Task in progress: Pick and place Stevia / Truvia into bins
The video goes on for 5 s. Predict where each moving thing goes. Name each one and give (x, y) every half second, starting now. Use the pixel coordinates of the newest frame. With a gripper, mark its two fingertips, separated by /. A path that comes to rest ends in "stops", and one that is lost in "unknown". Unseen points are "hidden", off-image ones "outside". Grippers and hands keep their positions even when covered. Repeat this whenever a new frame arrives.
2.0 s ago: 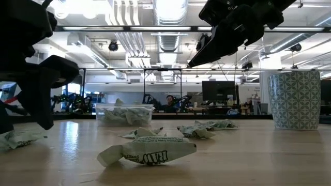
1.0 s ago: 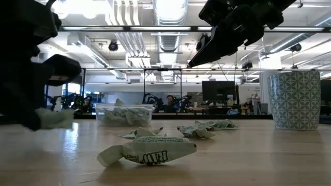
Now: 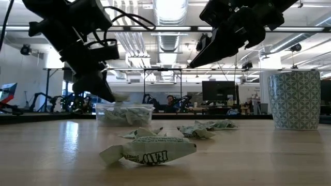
pale green sweetener packet: (118, 97) (118, 104) stops
pale green sweetener packet: (206, 125) (206, 125) (206, 125) (206, 125) (206, 125) (206, 125) (206, 125) (206, 125) (205, 125) (197, 118) (178, 114)
robot's left gripper: (111, 99)/(112, 99) (111, 97)/(109, 103) (101, 83)/(97, 83) (96, 67)/(84, 62) (94, 65)/(80, 59) (93, 66)/(80, 60) (92, 66)/(79, 60) (86, 75)/(73, 71) stops
robot's right gripper: (194, 66)/(191, 67) (193, 65)/(191, 66) (200, 89)/(198, 91) (201, 116)/(199, 116) (199, 122)/(197, 123) (197, 123)/(195, 122) (196, 121)/(196, 121) (200, 123)/(198, 123) (200, 131)/(199, 131) (193, 124)/(193, 124) (152, 77)/(152, 77)

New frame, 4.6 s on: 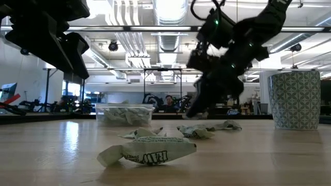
pale green sweetener packet: (195, 116) (174, 114) (152, 111) (139, 110) stops
robot's left gripper: (85, 76)/(72, 71) (86, 76)/(72, 72) (80, 75)/(64, 70) (79, 75)/(62, 70) (38, 87)/(11, 77) outside outside outside outside outside outside
robot's right gripper: (187, 117)/(187, 117) (146, 76)/(146, 76) (129, 100)/(129, 100) (135, 105)/(136, 105) (142, 88)/(142, 88) (162, 100)/(158, 100) (164, 100)/(159, 101) (164, 100)/(160, 101) (164, 100)/(160, 101) (164, 100)/(160, 101) (171, 68)/(167, 70)

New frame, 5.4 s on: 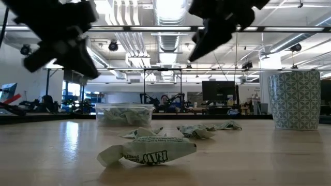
pale green sweetener packet: (86, 80) (119, 89) (117, 99) (116, 102) (116, 104) stops
robot's left gripper: (95, 75)/(95, 75) (125, 86)/(125, 86) (123, 97)/(123, 97) (120, 99)/(120, 100) (124, 83)/(126, 83) (114, 60)/(112, 53) (106, 61)/(102, 54) (105, 61)/(101, 55) (92, 66)/(85, 60) (73, 74)/(63, 68) (76, 69)/(66, 62)
robot's right gripper: (193, 58)/(190, 61) (209, 63)/(206, 64) (214, 70)/(211, 71) (211, 67)/(209, 68) (211, 80)/(208, 80) (217, 113)/(214, 112) (223, 126)/(219, 125) (217, 126)/(215, 125) (205, 116)/(205, 116) (212, 113)/(211, 113) (220, 128)/(215, 128)

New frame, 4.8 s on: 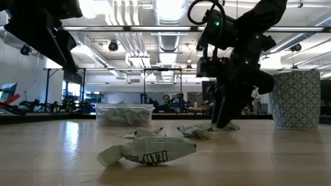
pale green sweetener packet: (226, 126) (227, 126) (224, 122) (182, 86) (150, 87) (138, 104) (135, 107) stops
robot's left gripper: (75, 70)/(65, 63) (76, 69)/(66, 62) (76, 69)/(66, 62) (79, 68)/(71, 62) (81, 66)/(73, 60) (81, 67)/(73, 60) (80, 69)/(71, 63) (27, 74)/outside outside outside outside
robot's right gripper: (219, 127)/(214, 127) (220, 129)/(218, 129) (217, 124)/(217, 124) (170, 80)/(170, 80) (140, 82)/(140, 82) (133, 104)/(133, 104) (129, 98)/(132, 97) (160, 79)/(159, 79) (188, 81)/(184, 82) (195, 86)/(190, 87) (192, 81)/(187, 82)

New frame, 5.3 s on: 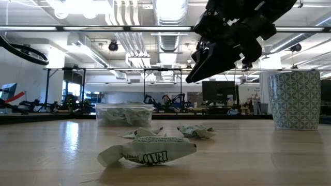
pale green sweetener packet: hidden hidden (65, 90) (113, 96) (113, 99) (114, 102) (115, 105) stops
pale green sweetener packet: (200, 130) (200, 130) (200, 130) (200, 130) (200, 130) (200, 130) (200, 130) (184, 111) (168, 93) (155, 86) (145, 95)
robot's left gripper: outside outside (66, 90)/(66, 90) (113, 94)/(113, 94) (114, 99)/(113, 99) (116, 88)/(116, 93) (111, 64)/(110, 63) (106, 58)/(104, 57) (96, 68)/(93, 67) (78, 76)/(68, 73) (70, 75)/(56, 71)
robot's right gripper: (192, 81)/(187, 82) (191, 81)/(187, 82) (187, 76)/(183, 77) (187, 76)/(184, 78) (191, 83)/(188, 84) (198, 95)/(194, 97) (203, 116)/(196, 116) (207, 131)/(201, 130) (199, 124)/(199, 124) (145, 80)/(145, 80) (137, 103)/(137, 103)

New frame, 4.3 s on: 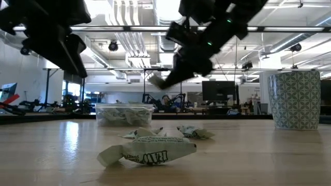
pale green sweetener packet: (158, 82) (149, 92) (140, 101) (132, 108) stops
pale green sweetener packet: (141, 133) (141, 133) (141, 133) (141, 133) (141, 133) (141, 133) (132, 131) (116, 126) (107, 89) (103, 93) (107, 100)
robot's left gripper: (84, 75)/(76, 73) (72, 75)/(59, 71) (70, 75)/(56, 71) (111, 59)/(96, 56) (130, 100)/(124, 100) (135, 121)/(135, 123) (130, 131)/(129, 134) (116, 131)/(116, 131) (102, 80)/(102, 80) (99, 95)/(99, 95) (107, 95)/(107, 96)
robot's right gripper: (162, 90)/(162, 90) (133, 99)/(133, 99) (138, 96)/(140, 95) (176, 85)/(174, 85) (203, 94)/(199, 93) (205, 91)/(201, 91) (206, 92)/(202, 92) (206, 93)/(203, 93) (204, 93)/(201, 93) stops

